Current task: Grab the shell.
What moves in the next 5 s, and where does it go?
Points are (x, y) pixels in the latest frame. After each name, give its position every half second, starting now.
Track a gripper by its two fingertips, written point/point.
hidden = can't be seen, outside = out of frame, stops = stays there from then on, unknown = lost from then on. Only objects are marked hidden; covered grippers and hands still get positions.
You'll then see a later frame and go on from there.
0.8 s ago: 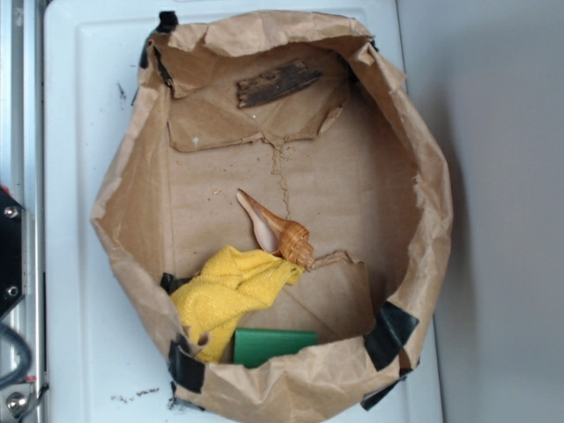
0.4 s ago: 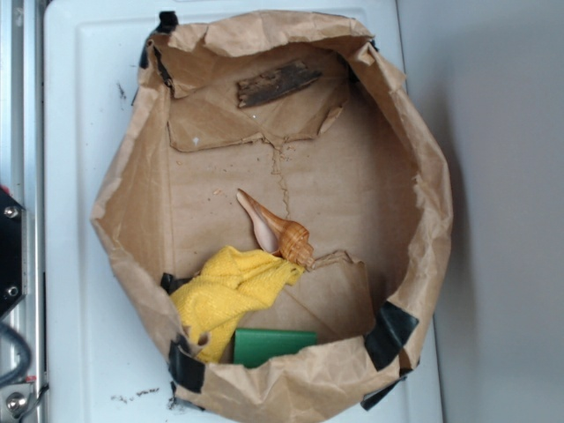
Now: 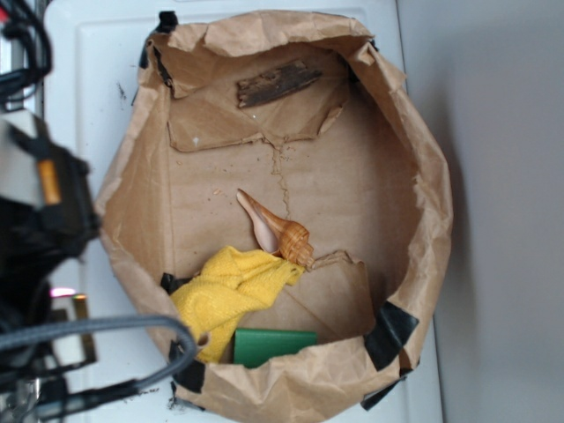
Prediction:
yellow cloth: (229, 293) (229, 293) (229, 293) (229, 293) (229, 293) (233, 301) (236, 308) (235, 305) stops
black robot gripper: (18, 295)/(44, 185) (149, 280)/(194, 166) (209, 272)/(260, 158) (236, 264)/(286, 154) (230, 249)/(276, 158) (260, 258)/(304, 177) (275, 271)/(322, 194) (278, 264)/(322, 188) (300, 251)/(341, 179) (317, 243)/(348, 182) (321, 243)/(345, 192)

